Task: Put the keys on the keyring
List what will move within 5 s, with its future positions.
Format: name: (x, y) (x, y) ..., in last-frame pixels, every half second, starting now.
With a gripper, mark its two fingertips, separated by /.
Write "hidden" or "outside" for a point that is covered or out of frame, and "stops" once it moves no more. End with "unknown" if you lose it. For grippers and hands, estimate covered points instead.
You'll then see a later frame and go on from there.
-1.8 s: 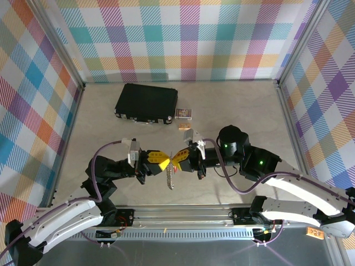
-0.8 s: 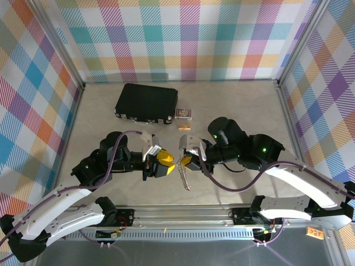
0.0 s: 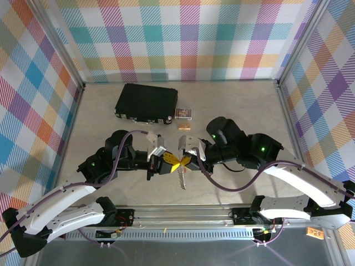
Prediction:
metal keyring holder with rings: (181, 172) (177, 168) (174, 165) (177, 165) (179, 164) (177, 167) (175, 169) (175, 169) (178, 169) (177, 170) (175, 169)
key with red tag: (184, 168) (182, 164) (180, 160) (180, 160) (180, 160) (180, 164) (179, 165) stops
robot's left gripper: (179, 163)/(179, 164) (178, 161)/(178, 161) (176, 154)/(176, 154) (175, 151)/(175, 152) (175, 151)/(175, 152) (176, 155)/(176, 155) (176, 157)/(176, 157) stops
robot's right gripper: (182, 163)/(182, 163) (181, 164)/(181, 160) (181, 163)/(181, 157) (179, 159)/(179, 159) (186, 163)/(188, 154) (185, 157)/(186, 151) (180, 157)/(181, 151) (180, 159)/(182, 152) (181, 160)/(182, 153) (181, 163)/(182, 156) (178, 161)/(178, 158)

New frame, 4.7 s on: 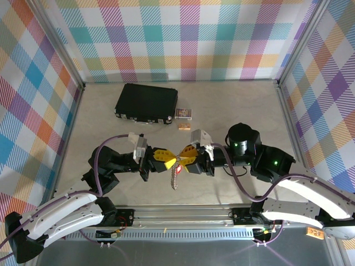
metal keyring holder with rings: (175, 171) (174, 168) (178, 167) (178, 173) (178, 174) (177, 172) (177, 169) (178, 167) (178, 165) (180, 166) (183, 168)
robot's left gripper: (176, 158)/(176, 159) (176, 158)/(176, 159) (173, 155)/(173, 162) (174, 162)/(174, 166) (174, 163)/(175, 165) (176, 163)/(176, 164) (178, 159)/(178, 160) (177, 155)/(177, 156) (177, 154)/(177, 157) (178, 159)/(178, 163) (178, 159)/(178, 164)
robot's right gripper: (179, 163)/(180, 157) (178, 160)/(178, 159) (180, 161)/(180, 161) (179, 165)/(179, 164) (179, 166)/(178, 165) (179, 165)/(179, 165) (180, 165)/(180, 160) (179, 159)/(180, 157) (180, 158)/(180, 157) (182, 164)/(182, 163) (183, 164)/(183, 164)

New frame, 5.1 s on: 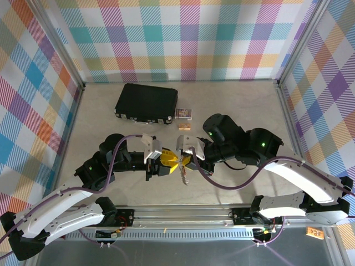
robot's left gripper: (177, 159)/(178, 165) (179, 158)/(179, 164) (180, 159)/(180, 163) (180, 159)/(180, 160) (178, 154)/(178, 155) (178, 155)/(178, 156) (178, 155)/(178, 156) (176, 154)/(177, 162) (177, 160)/(177, 163) (177, 160)/(177, 160) (176, 156)/(176, 157)
robot's right gripper: (183, 163)/(183, 163) (183, 164)/(183, 164) (182, 164)/(182, 164) (182, 162)/(182, 162) (184, 163)/(184, 159) (183, 162)/(184, 155) (181, 159)/(181, 158) (180, 161)/(180, 161) (181, 164)/(181, 164) (180, 163)/(180, 162) (182, 167)/(182, 161)

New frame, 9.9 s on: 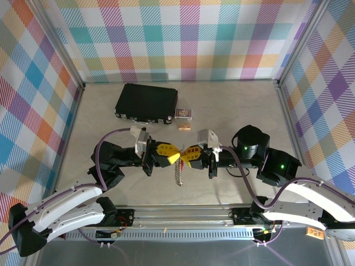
robot's left gripper: (180, 153)/(180, 153) (178, 155)/(178, 157) (178, 160)/(178, 161) (177, 157)/(177, 158) (177, 155)/(177, 156) (177, 154)/(177, 155) (177, 155)/(177, 155) (178, 155)/(178, 155) (174, 154)/(174, 158) (172, 158)/(172, 163) (172, 158)/(172, 162)
robot's right gripper: (182, 156)/(182, 156) (182, 157)/(182, 157) (180, 161)/(180, 161) (180, 160)/(180, 157) (180, 159)/(181, 157) (185, 161)/(185, 156) (184, 159)/(185, 152) (180, 156)/(180, 155) (179, 156)/(179, 156) (177, 159)/(177, 158) (176, 161)/(176, 161)

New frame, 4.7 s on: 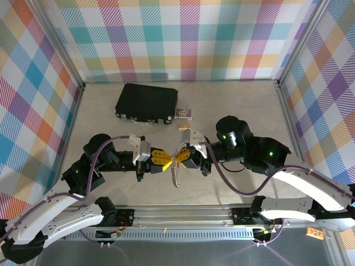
metal keyring holder with rings: (175, 168) (174, 169) (173, 171) (173, 168) (175, 168) (175, 169) (177, 169) (179, 169) (181, 165) (175, 166) (173, 167)
robot's left gripper: (172, 159)/(172, 162) (170, 157)/(171, 163) (171, 155)/(172, 161) (171, 159)/(171, 160) (173, 157)/(173, 157) (174, 155)/(174, 156) (174, 156)/(174, 156) (174, 155)/(174, 156) (173, 153)/(173, 154) stops
robot's right gripper: (177, 159)/(177, 159) (175, 161)/(175, 161) (176, 163)/(176, 162) (175, 162)/(175, 161) (178, 160)/(178, 158) (182, 162)/(183, 158) (179, 159)/(179, 159) (183, 165)/(184, 155) (182, 168)/(182, 159) (179, 167)/(180, 157) (177, 165)/(178, 157)

